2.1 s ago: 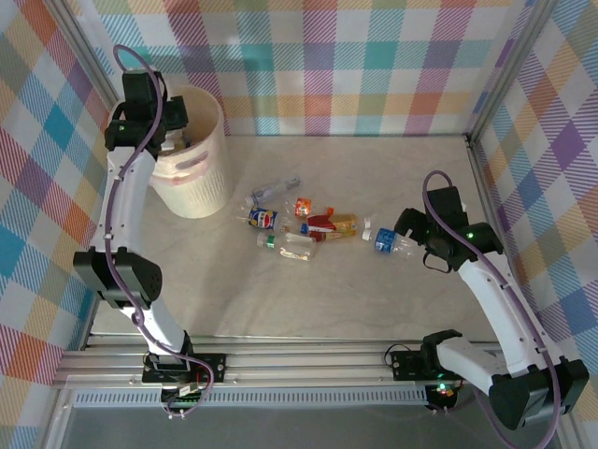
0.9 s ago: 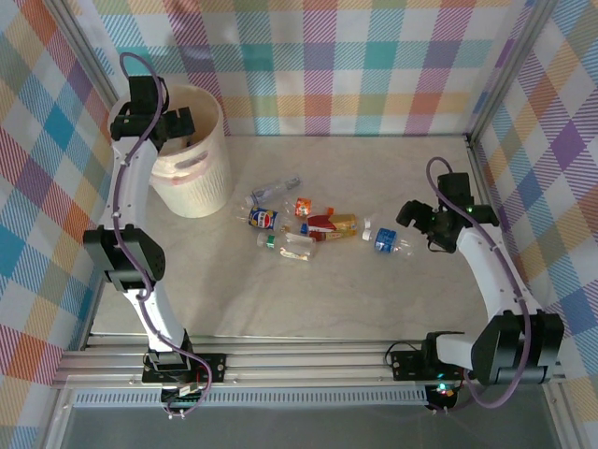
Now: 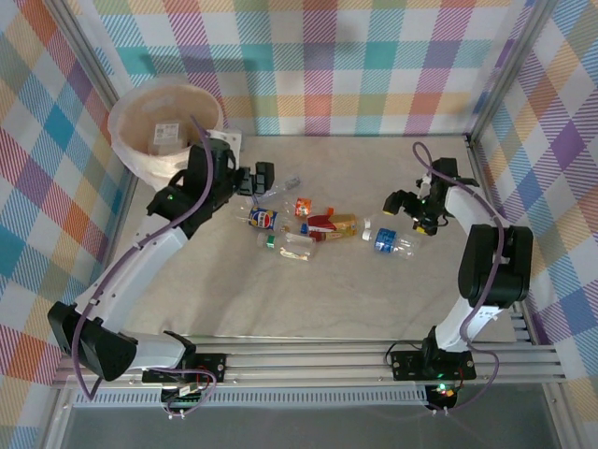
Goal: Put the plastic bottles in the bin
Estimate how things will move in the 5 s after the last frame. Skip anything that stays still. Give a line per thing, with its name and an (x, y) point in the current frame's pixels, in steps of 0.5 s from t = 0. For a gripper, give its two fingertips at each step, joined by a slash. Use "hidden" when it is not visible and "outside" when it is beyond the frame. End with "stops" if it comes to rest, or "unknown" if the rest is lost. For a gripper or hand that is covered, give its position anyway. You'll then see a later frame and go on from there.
clear water bottle with blue label: (391, 242) (390, 243) (389, 247) (383, 247) (387, 244) (389, 237) (379, 215) (358, 204) (344, 201) (339, 200) (329, 198)
robot's left gripper: (229, 163)/(266, 167) (255, 179)/(291, 184) (258, 182)/(293, 187) (260, 184)/(295, 188) (258, 183)/(294, 187) (258, 183)/(293, 187) (270, 183)/(303, 184) (311, 175)/(332, 175) (331, 175)/(345, 175) (333, 171)/(341, 172) (328, 173)/(335, 174)
robot's right gripper: (388, 212)/(413, 226) (383, 221)/(408, 236) (378, 236)/(402, 253) (373, 249)/(399, 264) (373, 258)/(398, 269) (377, 255)/(397, 263) (370, 233)/(389, 237) (345, 224)/(360, 224) (330, 223)/(345, 221) (325, 223)/(340, 220) (319, 226)/(343, 220)

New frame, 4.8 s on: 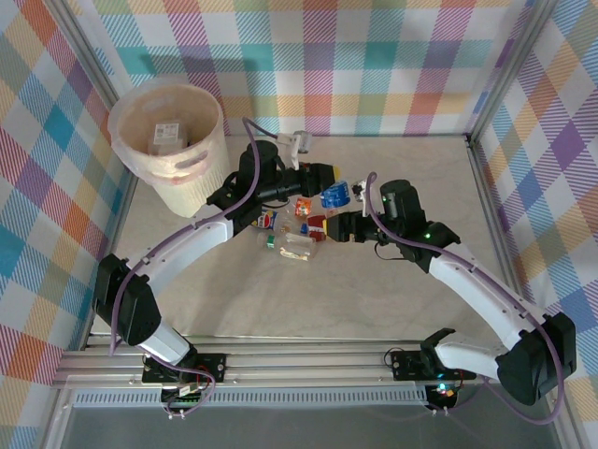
clear water bottle with blue label: (336, 200) (287, 162) (209, 112) (175, 115) (179, 119) (184, 120) (190, 122) (196, 126) stops
clear bottle with white label: (168, 138) (168, 138) hidden (168, 138) (168, 138) (168, 138) (172, 139) (178, 140) stops
robot's left gripper: (332, 172)/(339, 172) (287, 131)/(296, 133) (177, 64)/(190, 64) (158, 83)/(170, 84) (169, 86)/(181, 87) (171, 87)/(183, 86) (170, 94)/(182, 89) (155, 116)/(181, 104) (139, 111)/(173, 95) (193, 177)/(226, 165) (233, 238)/(259, 218)
robot's right gripper: (324, 225)/(340, 221) (327, 220)/(352, 211) (337, 218)/(366, 214) (342, 217)/(374, 218) (347, 219)/(381, 222) (348, 222)/(382, 226) (346, 225)/(380, 229) (345, 227)/(378, 231) (340, 217)/(372, 218) (334, 214)/(365, 214) (335, 214)/(365, 214)

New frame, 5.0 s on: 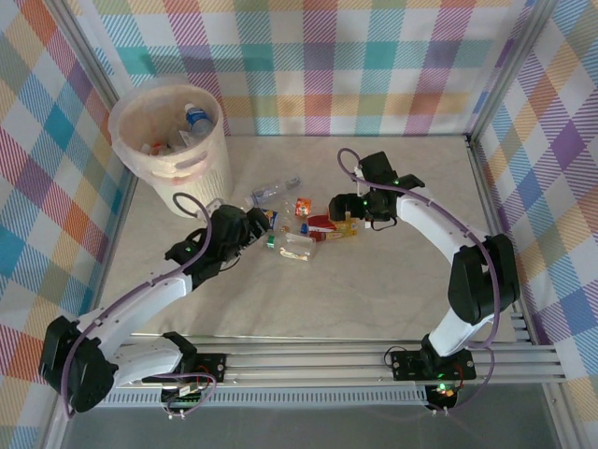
clear bottle with green neck label: (288, 245) (288, 245) (288, 245) (288, 245) (282, 247) (276, 249) (267, 244) (244, 198) (208, 138) (168, 110) (155, 111)
robot's left gripper: (233, 238)/(259, 218) (256, 249)/(277, 226) (270, 254)/(290, 230) (275, 255)/(294, 233) (276, 257)/(292, 240) (271, 258)/(286, 243) (260, 257)/(275, 243) (254, 211)/(273, 201) (197, 119)/(217, 107) (132, 92)/(155, 84) (137, 101)/(161, 107)
robot's right gripper: (335, 214)/(365, 214) (341, 214)/(372, 215) (348, 215)/(379, 218) (349, 216)/(380, 219) (350, 216)/(380, 220) (349, 216)/(379, 220) (349, 215)/(380, 219) (352, 211)/(383, 216) (359, 209)/(390, 216) stops

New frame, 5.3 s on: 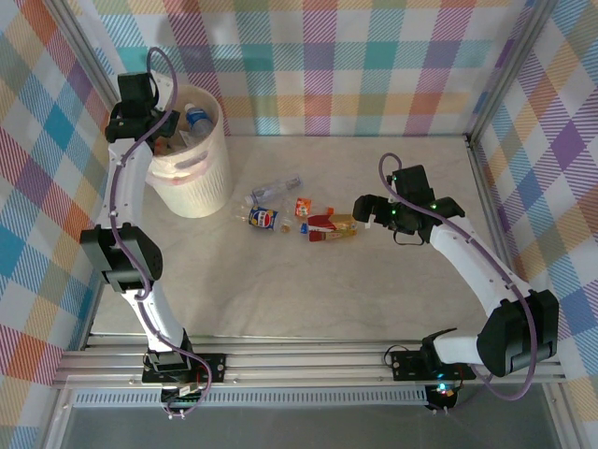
clear bottle with green neck label: (158, 123) (153, 134) hidden (150, 139) stops
Pepsi bottle with blue cap: (270, 219) (270, 219) (270, 219) (270, 219) (270, 219) (270, 219) (270, 219) (269, 221) (267, 225) (264, 224) (261, 200)
robot's left gripper: (137, 104)/(166, 116) (142, 105)/(179, 119) (141, 101)/(180, 93) (228, 172)/(264, 173) (252, 188)/(276, 212) (256, 201)/(269, 229) (260, 200)/(271, 228) (263, 206)/(272, 234) (258, 219)/(265, 243) (254, 228)/(260, 244) (253, 220)/(257, 233)
robot's right gripper: (360, 211)/(391, 219) (359, 211)/(390, 219) (359, 212)/(390, 219) (361, 214)/(392, 222) (366, 215)/(398, 223) (367, 216)/(400, 223) stops

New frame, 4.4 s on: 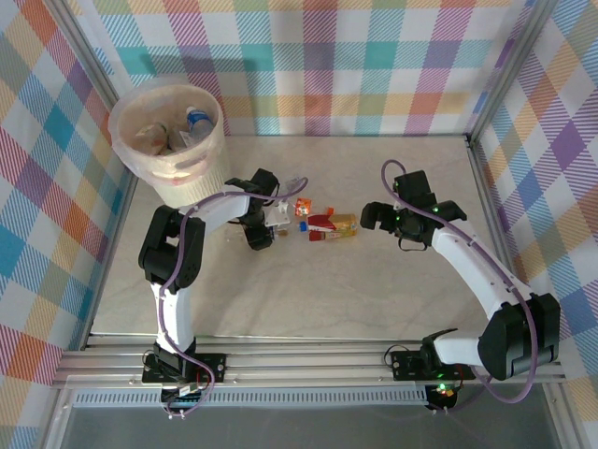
Pepsi bottle with blue cap: (264, 228) (261, 205) (248, 167) (197, 105) (165, 105) (160, 112) (160, 114) stops
robot's left gripper: (256, 226)/(261, 244) (251, 228)/(255, 241) (245, 157)/(254, 172) (182, 101)/(195, 112) (156, 110)/(169, 120) (144, 113)/(170, 134) (137, 99)/(172, 120) (119, 75)/(165, 81) (248, 141)/(281, 155) (318, 192)/(340, 215) (336, 208)/(353, 234)
robot's right gripper: (368, 219)/(401, 227) (369, 220)/(401, 228) (368, 219)/(401, 227) (368, 218)/(400, 226) (369, 220)/(401, 228) (369, 221)/(401, 230) (368, 220)/(400, 229) (368, 219)/(399, 229) (376, 223)/(407, 236) (393, 232)/(424, 249) (401, 238)/(434, 255)

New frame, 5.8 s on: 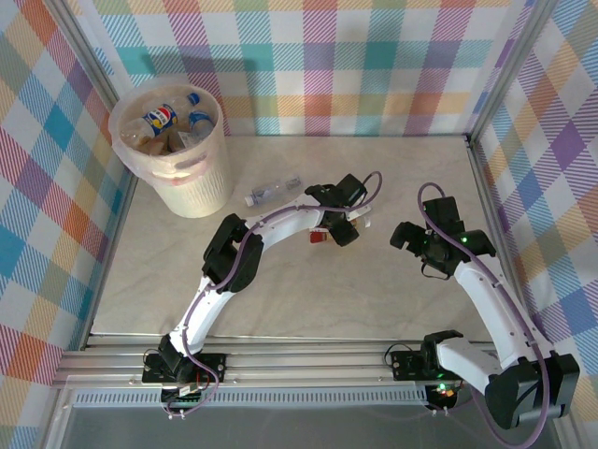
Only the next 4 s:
amber bottle with red and gold label: (337, 227) (335, 232) (333, 238) (332, 231) (314, 181) (193, 118) (162, 110) (175, 123) (176, 132)
robot's left gripper: (333, 214)/(347, 235) (328, 218)/(344, 238) (318, 230)/(335, 247) (317, 224)/(334, 240) (292, 173)/(312, 189) (173, 119)/(200, 128) (132, 109)/(161, 119) (145, 120)/(176, 134) (143, 119)/(178, 134)

